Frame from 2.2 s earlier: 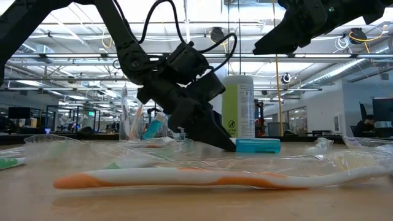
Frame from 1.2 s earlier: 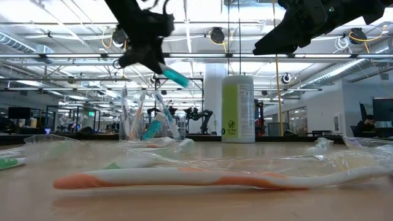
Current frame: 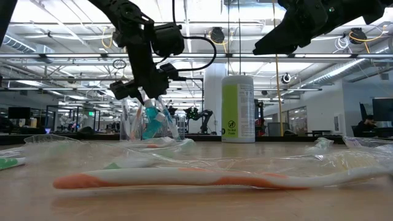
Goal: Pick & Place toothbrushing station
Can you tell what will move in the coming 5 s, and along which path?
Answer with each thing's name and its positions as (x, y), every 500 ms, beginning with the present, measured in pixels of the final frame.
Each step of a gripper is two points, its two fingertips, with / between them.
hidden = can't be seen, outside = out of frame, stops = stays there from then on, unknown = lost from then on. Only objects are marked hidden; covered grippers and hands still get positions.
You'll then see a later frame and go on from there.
small teal mouthwash bottle: (152, 114) (153, 114) (152, 115) (150, 117) (150, 117) (149, 117) (152, 120) (159, 126) stops
clear toothbrush holder: (152, 128) (152, 128) (152, 128) (152, 128) (152, 128) (152, 128) (155, 129) (160, 129) stops
robot's left gripper: (157, 98)/(144, 104) (164, 77)/(156, 87) (156, 89)/(157, 92) (148, 101)/(149, 102) (142, 100)/(142, 100) (145, 102)/(145, 102) (142, 108)/(142, 108) (158, 110)/(158, 110) (174, 88)/(174, 88) (153, 29)/(153, 29) (139, 59)/(139, 58)
robot's right gripper: (258, 46)/(257, 52) (258, 46)/(257, 52) (258, 45)/(257, 52) (258, 45)/(257, 51) (258, 45)/(257, 51) (258, 45)/(257, 51) (258, 45)/(257, 51) (258, 45)/(257, 51) (253, 33)/(251, 41) (230, 9)/(224, 20) (233, 100)/(231, 101)

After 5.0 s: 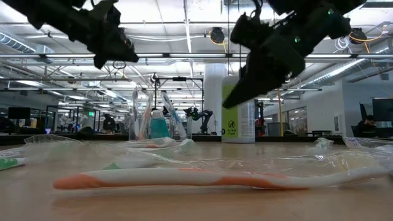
wrapped orange and white toothbrush: (148, 144) (148, 144) (148, 144) (148, 144) (148, 144) (154, 137) (180, 105) (179, 108) (178, 112) stops
robot's left gripper: (139, 59)/(139, 58) (149, 104)/(153, 96) (168, 136)/(174, 131) (173, 122)/(179, 118) (165, 141)/(173, 139) (173, 142)/(175, 141) (197, 62)/(197, 62) (174, 52)/(174, 52) (181, 79)/(181, 79) (177, 93)/(182, 94) (167, 63)/(176, 61)

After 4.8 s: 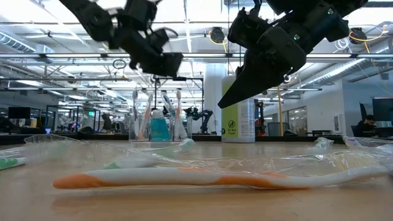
wrapped green and white toothbrush: (149, 157) (149, 157) (149, 157) (149, 157) (150, 157) (159, 156) (174, 153) (184, 123) (169, 97) (149, 72) (144, 85)
robot's left gripper: (168, 75)/(177, 76) (175, 49)/(179, 37) (167, 101)/(176, 89) (184, 144)/(197, 132) (181, 147)/(192, 138) (186, 143)/(191, 139) (195, 134)/(196, 134) (206, 96)/(206, 95) (177, 31)/(177, 31) (148, 34)/(148, 34) (141, 52)/(141, 52)
robot's right gripper: (228, 99)/(226, 102) (228, 99)/(226, 102) (245, 121)/(245, 124) (254, 119)/(252, 124) stops

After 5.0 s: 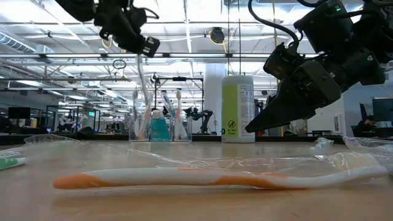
wrapped green and white toothbrush: (144, 85) (146, 110) stops
robot's left gripper: (141, 52)/(141, 52) (148, 79)/(148, 79) (150, 82)/(151, 83) (146, 89)/(150, 92) (148, 78)/(154, 82) (178, 91)/(183, 90) (188, 82)/(193, 79) stops
robot's right gripper: (255, 121)/(252, 125) (255, 121)/(252, 125) (255, 121)/(252, 125) (255, 121)/(252, 125) (255, 121)/(252, 125) (255, 121)/(252, 125) (246, 90)/(244, 101) (309, 33)/(291, 56) (386, 116)/(372, 121) (359, 131)/(367, 128) (356, 145)/(362, 144)

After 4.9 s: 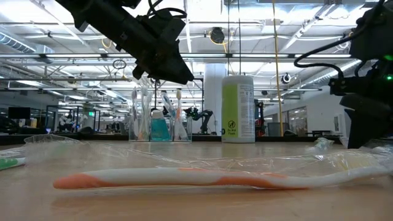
wrapped purple and white toothbrush: (372, 146) (358, 140) (305, 86) (260, 53) (241, 57) (233, 58) (230, 56) (229, 60) (228, 70) (225, 73) (212, 73)
robot's left gripper: (188, 80)/(194, 77) (188, 80)/(194, 77) (188, 80)/(194, 77) (174, 91)/(179, 93) (210, 60)/(212, 55) (215, 42)/(217, 36) (220, 45)/(222, 38) (220, 45)/(221, 43) (218, 55)/(218, 55) (216, 59)/(216, 59) (212, 56)/(212, 56)
robot's right gripper: (357, 146)/(364, 144) (346, 138)/(347, 138) (276, 75)/(276, 75) (248, 30)/(248, 31) (228, 38)/(228, 38) (221, 38)/(221, 39) (218, 35)/(218, 36) (218, 40)/(218, 41) (218, 49)/(218, 50) (218, 49)/(218, 54) (234, 63)/(234, 68)

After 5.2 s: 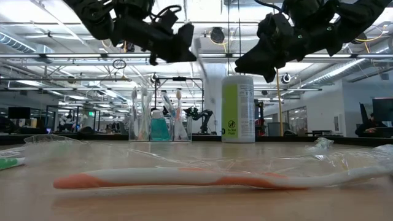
wrapped purple and white toothbrush: (204, 72) (186, 94) (185, 90) (181, 94) (180, 100) (181, 109) (183, 112) stops
robot's left gripper: (197, 57)/(197, 57) (179, 80)/(179, 80) (178, 74)/(178, 74) (174, 69)/(174, 69) (175, 87)/(175, 87) (175, 93)/(176, 93) (171, 99)/(176, 98) (190, 79)/(194, 74) (200, 47)/(199, 34) (75, 118)/(78, 106) (15, 144)/(23, 137)
robot's right gripper: (239, 64)/(239, 69) (239, 64)/(239, 69) (239, 64)/(239, 69) (239, 64)/(239, 69) (239, 64)/(239, 69) (239, 64)/(239, 69) (239, 64)/(239, 69) (237, 77)/(237, 81) (233, 69)/(233, 73) (234, 69)/(234, 74) (235, 65)/(234, 71)

